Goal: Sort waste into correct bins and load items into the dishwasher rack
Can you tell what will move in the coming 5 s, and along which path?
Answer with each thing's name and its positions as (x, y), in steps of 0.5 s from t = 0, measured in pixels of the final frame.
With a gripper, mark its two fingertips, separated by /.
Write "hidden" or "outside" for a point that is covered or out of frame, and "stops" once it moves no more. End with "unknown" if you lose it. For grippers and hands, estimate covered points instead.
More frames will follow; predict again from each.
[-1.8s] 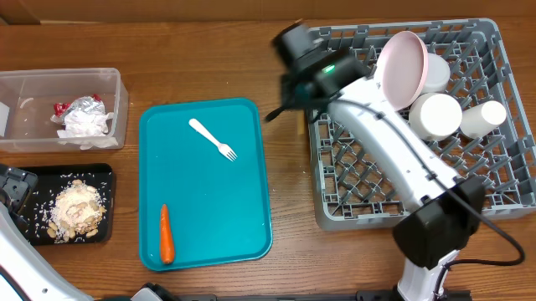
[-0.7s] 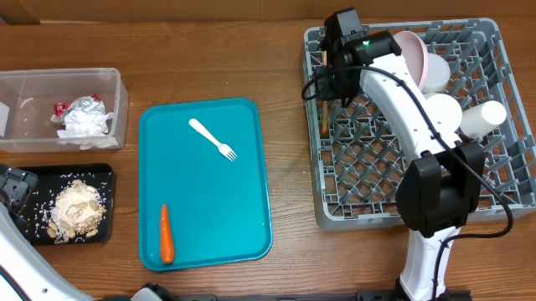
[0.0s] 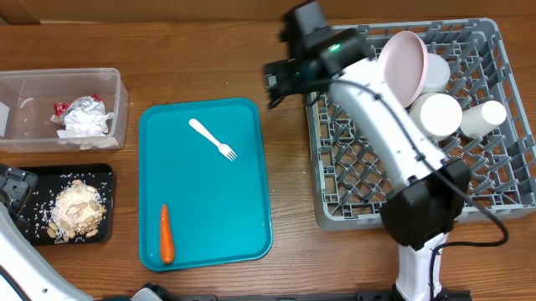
white plastic fork: (213, 140) (213, 140) (213, 140) (215, 144) (217, 149) (219, 154) (223, 159) (226, 163) (226, 163) (224, 164) (219, 168)
robot's right gripper: (267, 86)/(303, 80) (211, 127)/(243, 114) (202, 152)/(228, 137) (211, 154)/(231, 142) (225, 154)/(230, 151) (228, 165)/(232, 162) (229, 174)/(234, 171) (210, 176)/(239, 159) (213, 171)/(236, 154) (226, 167)/(232, 162) (232, 173)/(233, 172)

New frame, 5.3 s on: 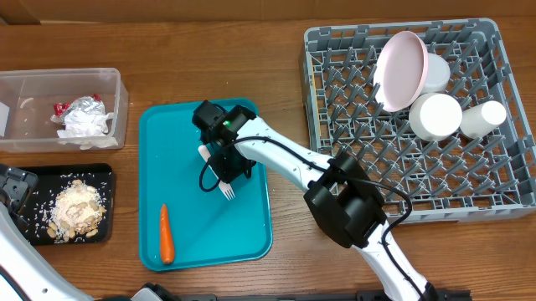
white plastic fork: (216, 172) (216, 172) (217, 173) (218, 173) (221, 175) (222, 177) (276, 120) (320, 76) (323, 89) stops
robot's right gripper: (226, 177)/(238, 169) (217, 177)/(230, 168) (217, 188)/(231, 178) (222, 188)/(230, 182) (226, 189)/(231, 186) (227, 190)/(232, 187) (246, 139)/(252, 137) (329, 83)/(335, 83) (316, 81)/(345, 78) (313, 84)/(348, 85) (358, 69)/(411, 83)

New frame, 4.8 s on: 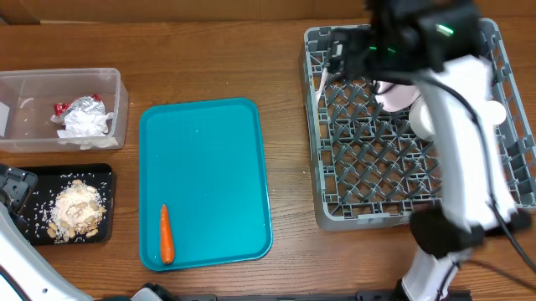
robot's right gripper: (334, 60)/(383, 69) (380, 123)/(433, 140) (365, 144)/(414, 164) (363, 135)/(412, 153) (391, 114)/(437, 130) (373, 168)/(410, 170) (393, 165)/(431, 165) (390, 165)/(430, 161) (385, 170)/(428, 166) stops

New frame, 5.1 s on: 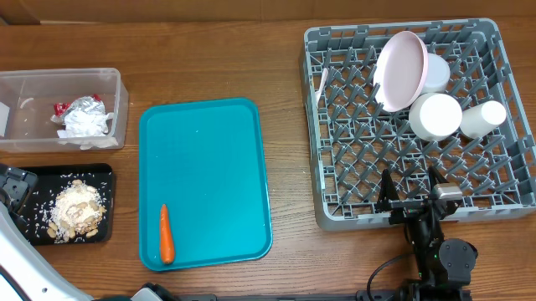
robot's left gripper: outside/(19, 192) outside/(19, 192) (39, 190)/(80, 151) (85, 170)/(136, 143) (93, 174)/(144, 151) (143, 162)/(191, 167) (144, 175)/(185, 171) (136, 180)/(179, 174) stops

